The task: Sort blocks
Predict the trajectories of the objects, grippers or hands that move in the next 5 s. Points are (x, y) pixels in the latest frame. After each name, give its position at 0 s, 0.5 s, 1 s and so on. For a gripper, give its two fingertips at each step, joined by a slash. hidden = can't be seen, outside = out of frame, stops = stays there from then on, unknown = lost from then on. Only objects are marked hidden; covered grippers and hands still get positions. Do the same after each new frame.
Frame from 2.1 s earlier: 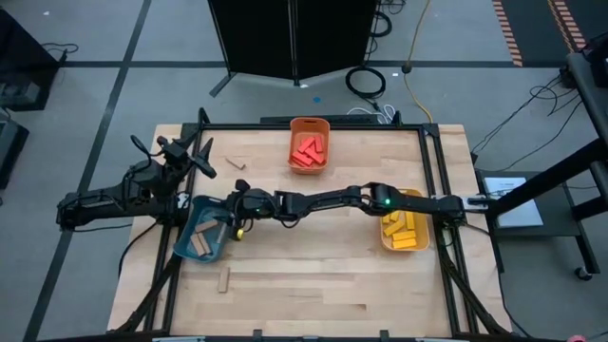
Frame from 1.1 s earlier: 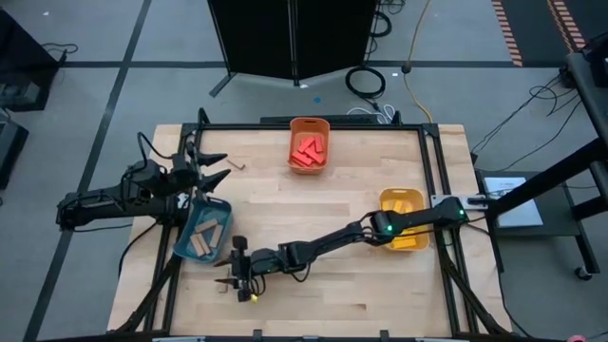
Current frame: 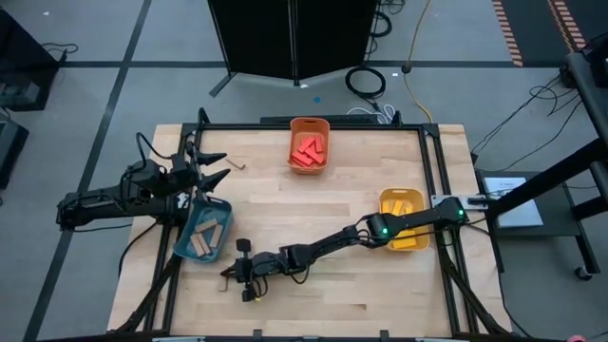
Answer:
robot's right gripper: (220, 272)/(220, 272) (224, 271)/(224, 271) (254, 255)/(254, 255) (232, 266)/(232, 266) (232, 266)/(232, 266) (226, 265)/(226, 265) (228, 263)/(228, 263) (253, 255)/(253, 255) (268, 236)/(268, 236) (277, 250)/(272, 245) (279, 251)/(272, 242)

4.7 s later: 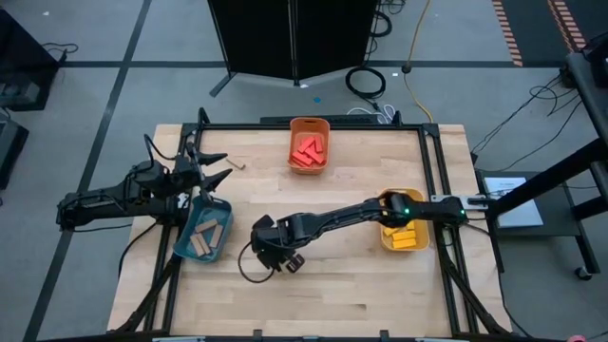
robot's left gripper: (228, 156)/(232, 169) (227, 155)/(232, 169) (217, 142)/(226, 153) (195, 133)/(209, 139) (194, 132)/(207, 138) (194, 132)/(207, 138) (194, 132)/(207, 138) (194, 132)/(208, 138) (194, 131)/(207, 137) (193, 129)/(206, 135) (211, 132)/(223, 139)
robot's right gripper: (274, 252)/(268, 244) (279, 247)/(272, 239) (282, 249)/(276, 241) (279, 248)/(277, 244) (229, 237)/(227, 231) (211, 218)/(211, 210) (211, 213)/(213, 199) (223, 173)/(230, 164) (234, 162)/(242, 155) (235, 166)/(240, 159) (239, 162)/(245, 156)

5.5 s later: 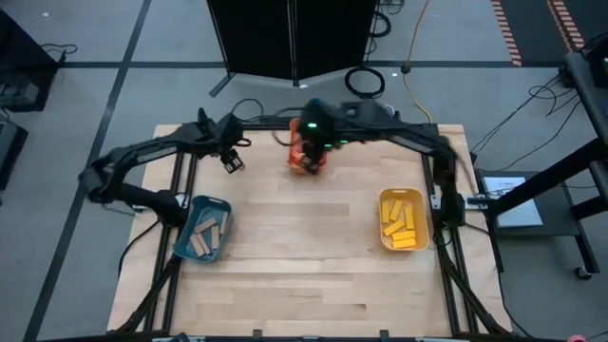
plain wooden block: hidden hidden hidden hidden hidden hidden (288, 257) (287, 257) (286, 257) hidden (228, 218)
robot's left gripper: (224, 141)/(230, 151) (230, 154)/(231, 154) (235, 162)/(235, 162) (262, 192)/(262, 192) (286, 238)/(286, 238) (289, 250)/(289, 250) (250, 212)/(250, 212) (233, 192)/(235, 200) (233, 193)/(236, 207) (231, 191)/(234, 205) (215, 163)/(223, 174)
robot's right gripper: (300, 155)/(304, 146) (344, 143)/(351, 133) (348, 146)/(356, 136) (345, 158)/(352, 148) (345, 217)/(350, 206) (317, 270)/(322, 261) (290, 268)/(294, 258) (283, 257)/(289, 248) (286, 259)/(291, 251) (267, 251)/(269, 245) (226, 220)/(227, 213)

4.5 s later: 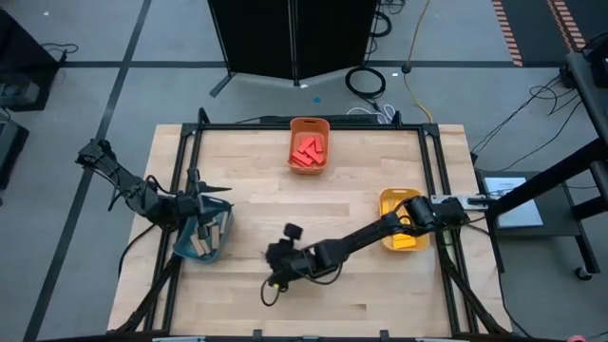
plain wooden block: hidden (228, 218) (208, 217) stops
robot's left gripper: (231, 191)/(234, 205) (215, 163)/(223, 174) (202, 150)/(213, 158) (202, 147)/(213, 156) (210, 152)/(220, 162) (224, 168)/(230, 180) (215, 160)/(222, 172) (212, 166)/(215, 180) (224, 179)/(226, 191) (225, 181)/(226, 193) (235, 191)/(235, 202)
robot's right gripper: (267, 251)/(269, 245) (226, 220)/(227, 213) (217, 213)/(218, 206) (209, 221)/(211, 212) (209, 218)/(211, 205) (273, 207)/(273, 196) (331, 168)/(331, 159) (357, 172)/(358, 164) (365, 190)/(365, 183) (374, 197)/(374, 190) (375, 200)/(375, 193)

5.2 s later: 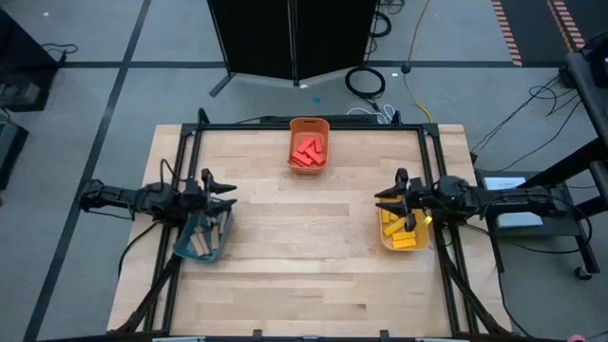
robot's right gripper: (375, 204)/(374, 197) (378, 224)/(375, 216) stops

